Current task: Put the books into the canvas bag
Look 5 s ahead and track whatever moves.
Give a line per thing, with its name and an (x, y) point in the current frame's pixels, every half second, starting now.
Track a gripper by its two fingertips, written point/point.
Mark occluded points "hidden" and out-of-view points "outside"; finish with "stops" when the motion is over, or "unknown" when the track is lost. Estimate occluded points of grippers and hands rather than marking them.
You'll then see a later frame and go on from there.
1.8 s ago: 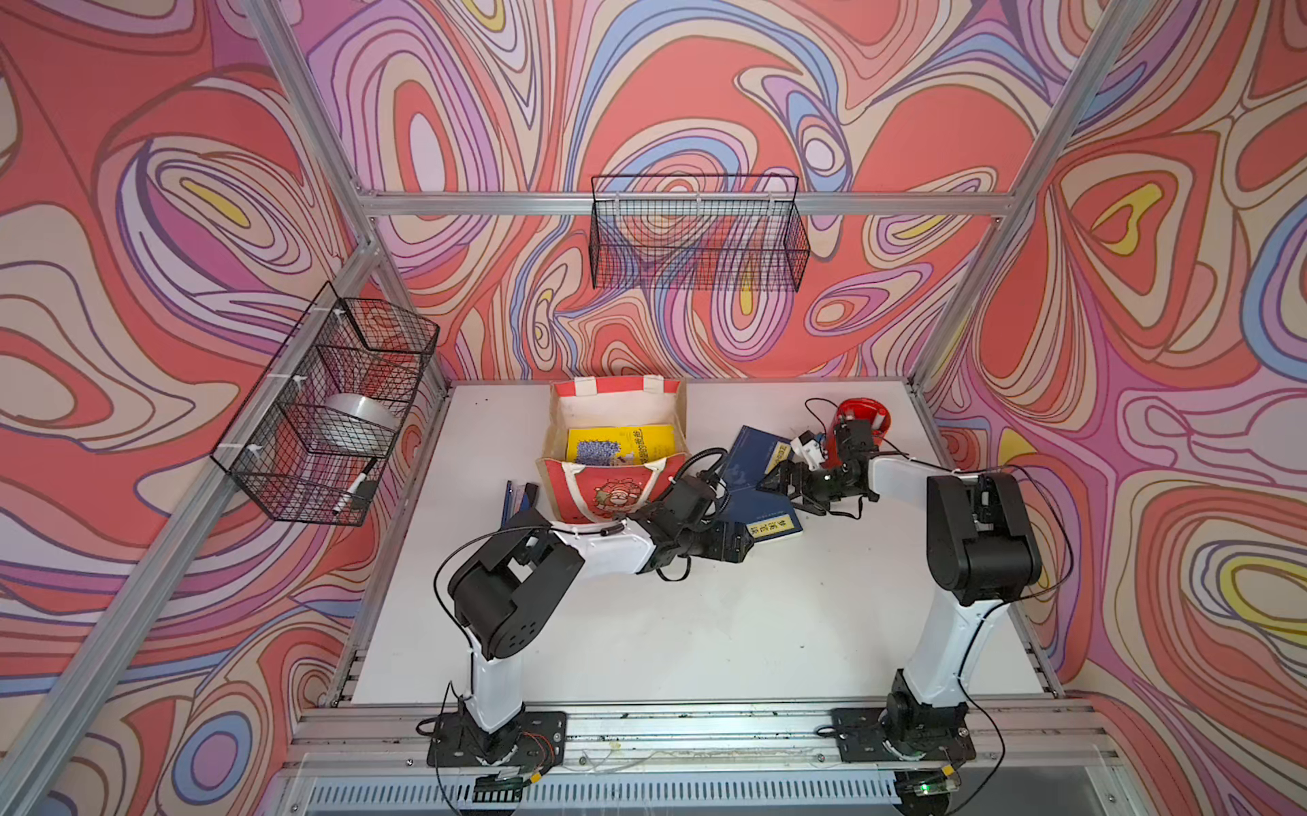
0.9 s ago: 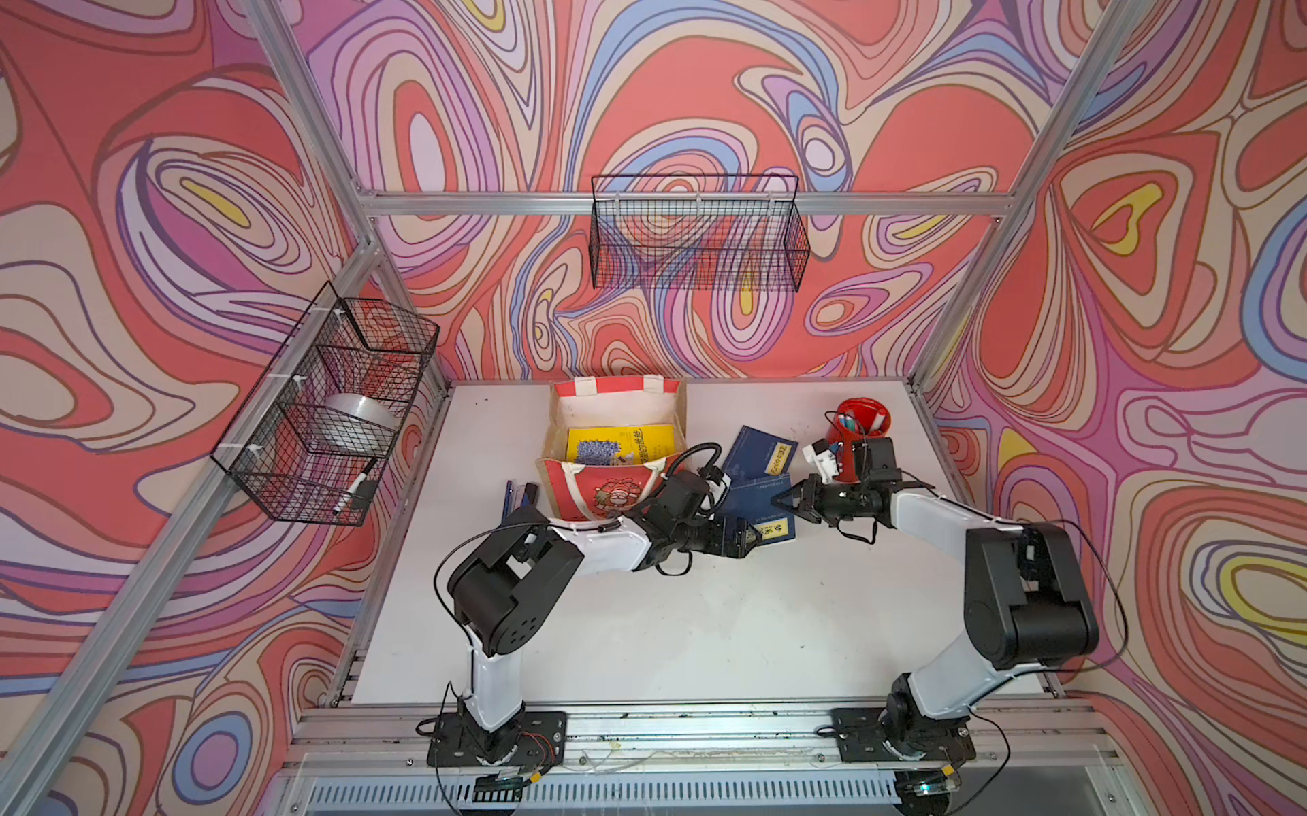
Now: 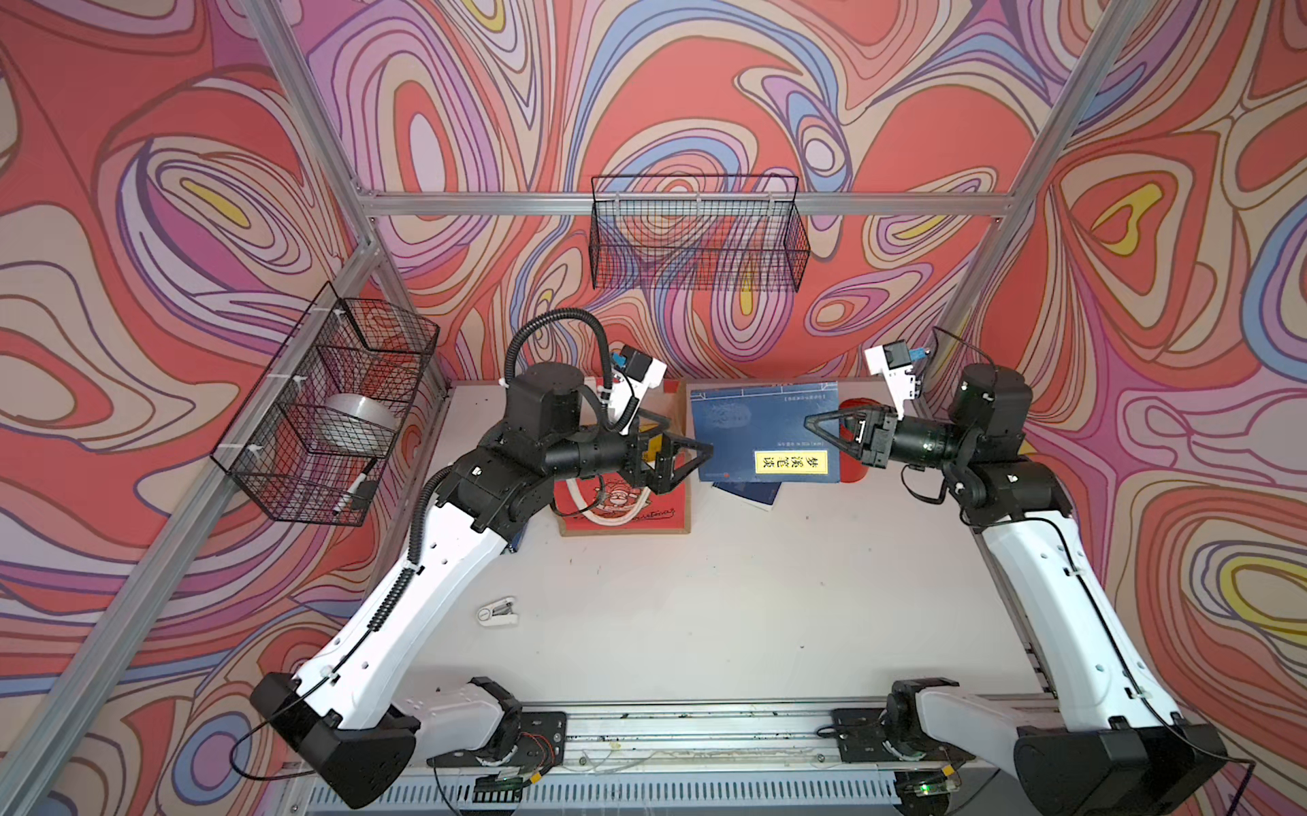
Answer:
blue book with yellow label: (764, 432) (756, 437) (660, 398) (604, 400) (615, 418) (623, 439) (621, 447) stops
blue book with yellow label: (756, 465) (756, 465) (756, 465) (756, 465) (756, 465) (756, 465) (756, 465) (755, 467) (751, 475) (744, 502) (731, 557)
robot's left gripper: (672, 425)/(712, 452) (692, 443)/(714, 471) (633, 420)/(637, 421) (580, 416)/(584, 417) (593, 428)/(597, 427) (604, 453)/(608, 453) (581, 450)/(612, 446) (570, 418)/(617, 416) (569, 423)/(617, 421) (573, 456)/(623, 461) (635, 575)/(678, 586)
robot's right gripper: (806, 420)/(807, 420) (799, 421)/(798, 420) (766, 404)/(760, 402) (755, 410)/(757, 412) (771, 427)/(778, 424) (780, 426)/(789, 426) (775, 432)/(797, 440) (748, 440)/(781, 447) (739, 429)/(772, 434) (732, 478)/(767, 477) (740, 554)/(779, 549)

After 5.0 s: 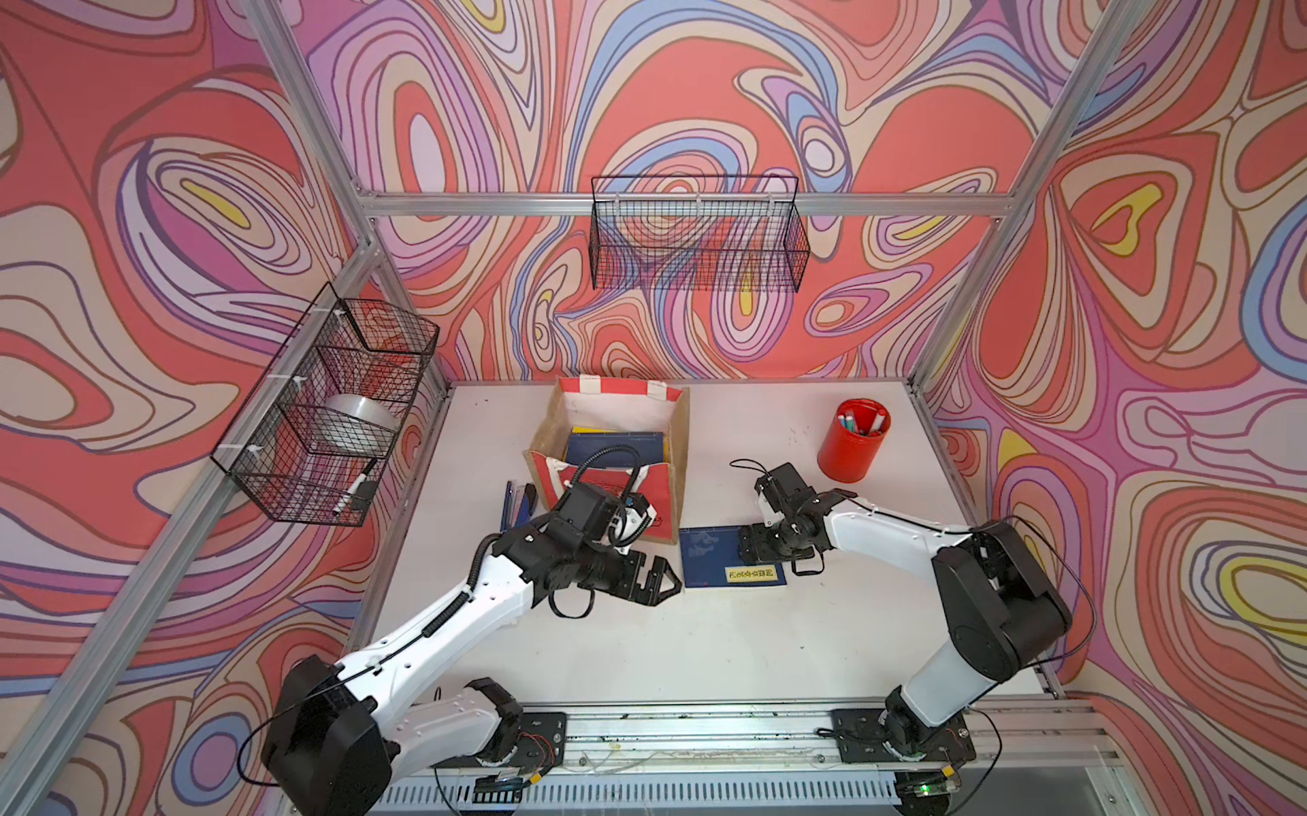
blue book with yellow label: (731, 557) (732, 554) (735, 549) (735, 549) (741, 543) (735, 534) (722, 506) (676, 432) (643, 429) (623, 431) (622, 442)
robot's left gripper: (635, 575)/(678, 586) (674, 571)/(715, 577) (686, 565)/(725, 569) (685, 565)/(724, 570) (684, 560)/(717, 566) (705, 543)/(718, 552) (703, 528)/(704, 529) (654, 436)/(658, 438) (609, 412)/(614, 414) (627, 426)/(631, 428) (608, 442)/(614, 442)
robot's right gripper: (740, 554)/(779, 549) (749, 545)/(783, 552) (752, 548)/(767, 553) (760, 539)/(766, 541) (767, 529)/(772, 530) (763, 515)/(765, 515) (761, 500)/(773, 503) (769, 471)/(801, 475) stops

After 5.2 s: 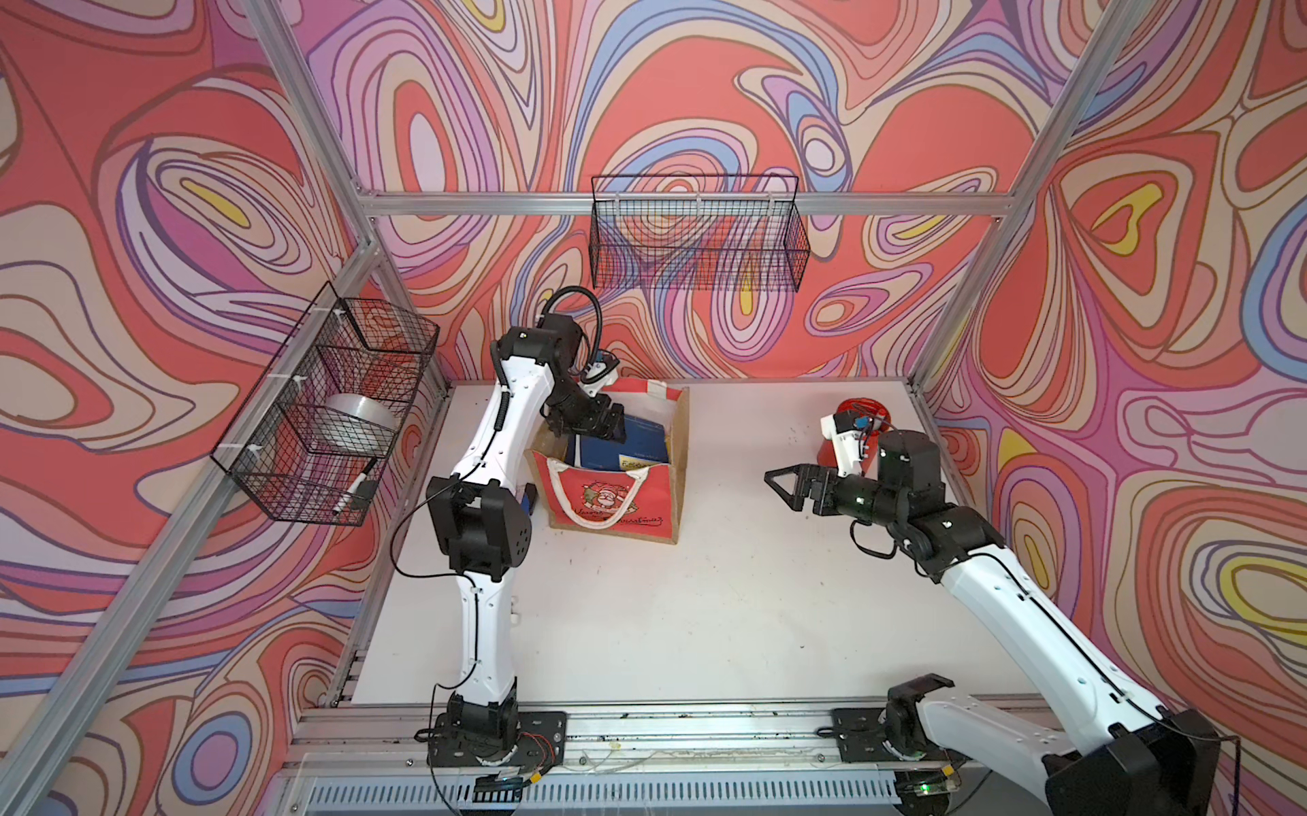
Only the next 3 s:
robot's left gripper: (588, 434)/(624, 440) (554, 380)/(606, 393) (480, 475)/(543, 479) (458, 522)/(516, 510) (482, 510)/(535, 501) (487, 503)/(539, 496) (490, 498)/(541, 493)
robot's right gripper: (767, 476)/(801, 477) (765, 476)/(799, 476) (791, 471)/(840, 465) (795, 485)/(845, 475) (791, 489)/(840, 478) (808, 490)/(858, 485) (820, 476)/(870, 479)

